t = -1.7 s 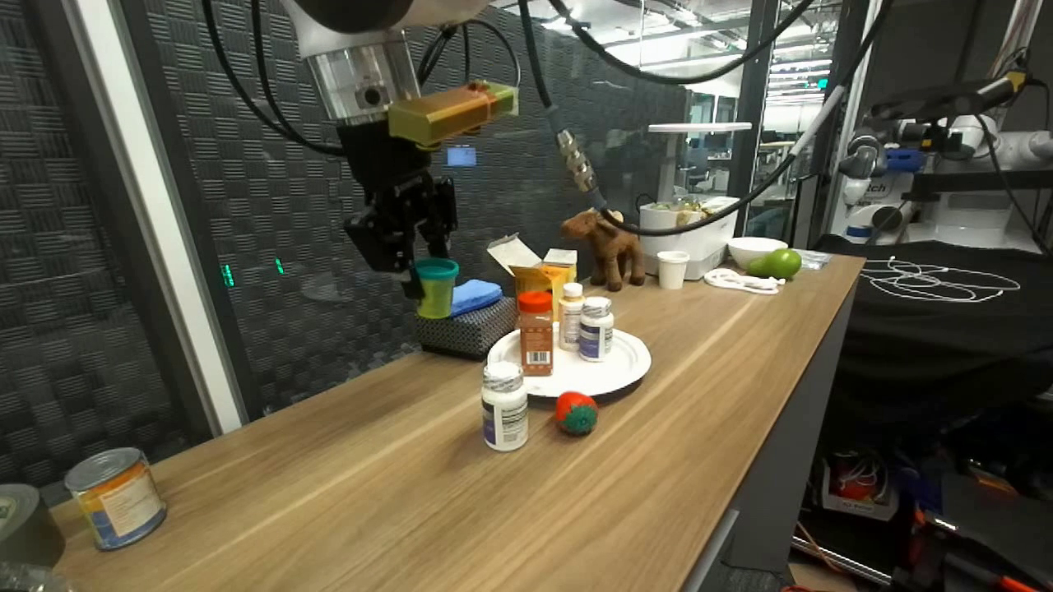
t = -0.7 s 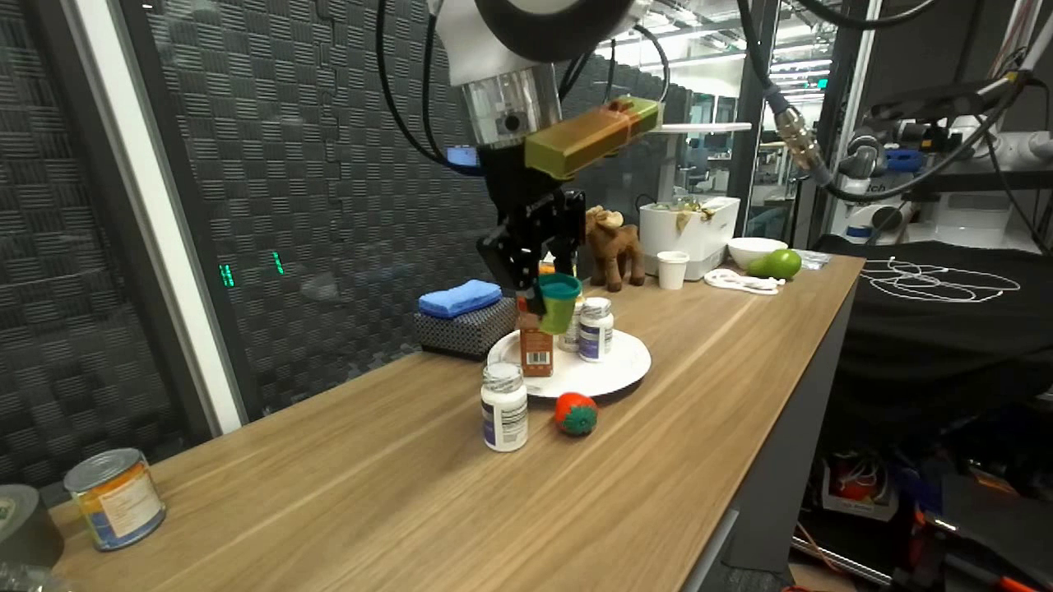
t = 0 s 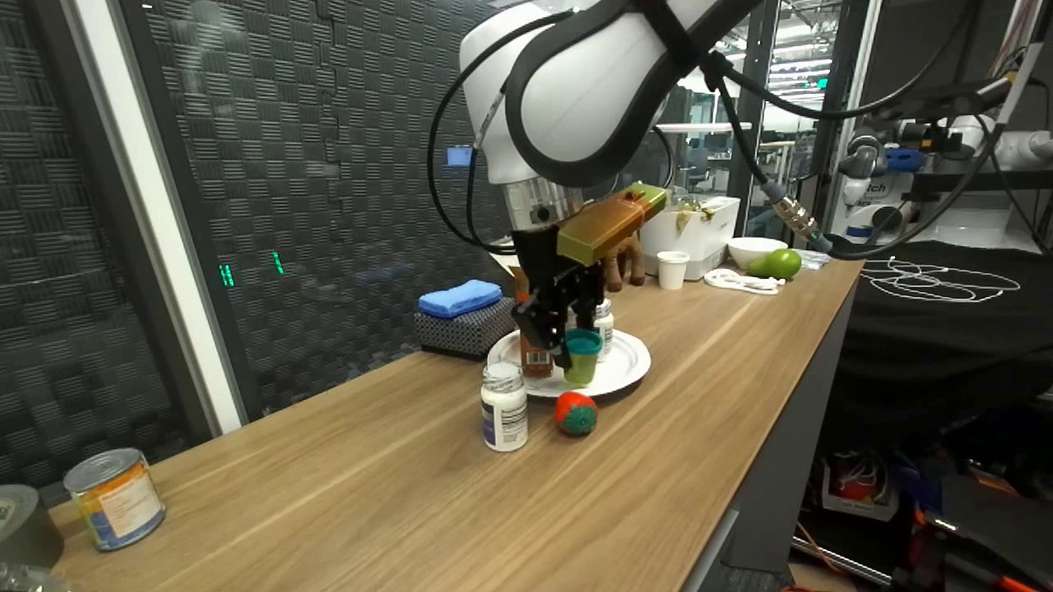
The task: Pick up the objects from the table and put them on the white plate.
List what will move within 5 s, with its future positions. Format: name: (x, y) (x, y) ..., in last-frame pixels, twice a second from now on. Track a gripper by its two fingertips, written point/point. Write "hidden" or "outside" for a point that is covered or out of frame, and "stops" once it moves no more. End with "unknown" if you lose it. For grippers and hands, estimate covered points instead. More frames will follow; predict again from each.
gripper: (586, 342)/(564, 364) (594, 345)/(572, 366) (582, 340)/(559, 360) (563, 321)/(522, 357) (546, 286)/(500, 324) (527, 263)/(472, 303) (493, 313)/(427, 346) (506, 350)/(440, 385) (520, 366)/(456, 404) (513, 376)/(472, 400) (507, 347)/(475, 361)

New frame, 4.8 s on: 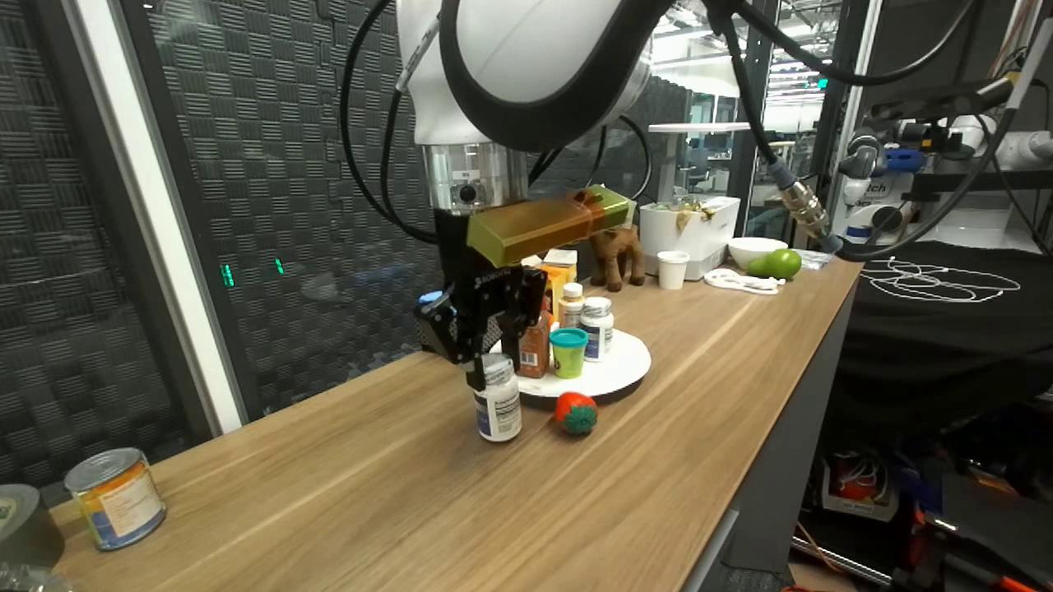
white pill bottle with blue label: (497, 398) (530, 374) (563, 350) (594, 328) (590, 337) (585, 346) stops
gripper: (508, 368)/(478, 385) (528, 317)/(494, 327) (583, 310)/(550, 316) (612, 311)/(581, 316) (607, 332)/(577, 335) (603, 336)/(573, 338) (598, 315)/(542, 318) (561, 315)/(495, 325) (570, 336)/(498, 363) (599, 376)/(528, 408) (610, 384)/(539, 416)

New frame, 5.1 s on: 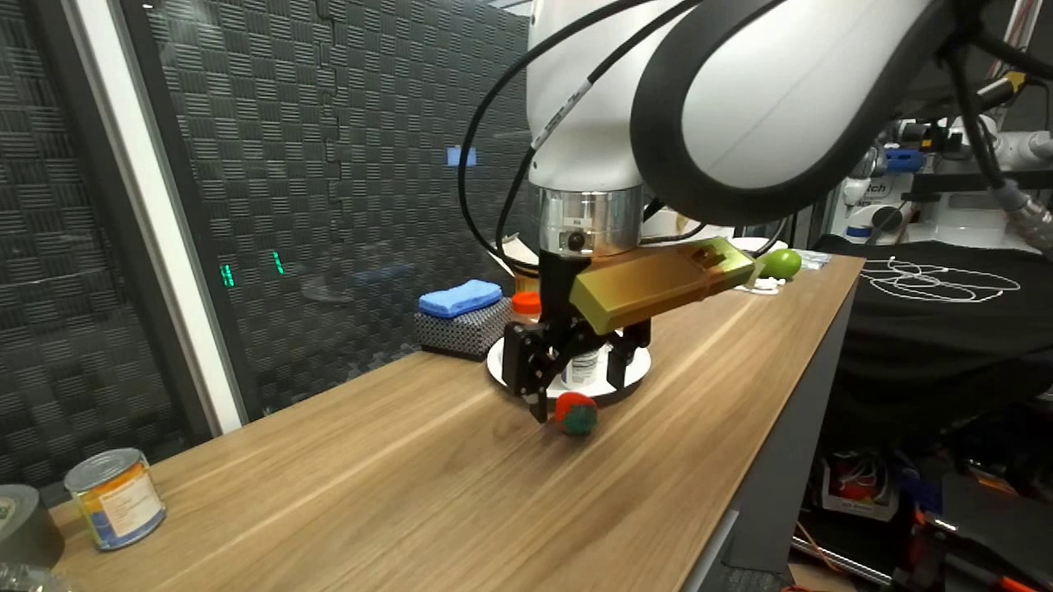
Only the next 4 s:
red and green toy strawberry: (576, 414) (575, 415) (574, 416) (591, 401) (619, 377) (648, 352) (640, 350) (623, 354) (605, 359)
gripper: (610, 386)/(540, 416) (606, 403)/(543, 430) (590, 422)/(552, 441) (594, 412)/(560, 432) (635, 400)/(599, 420) (668, 363)/(633, 378) (659, 343)/(627, 354) (646, 350)/(615, 361) (651, 338)/(595, 359)

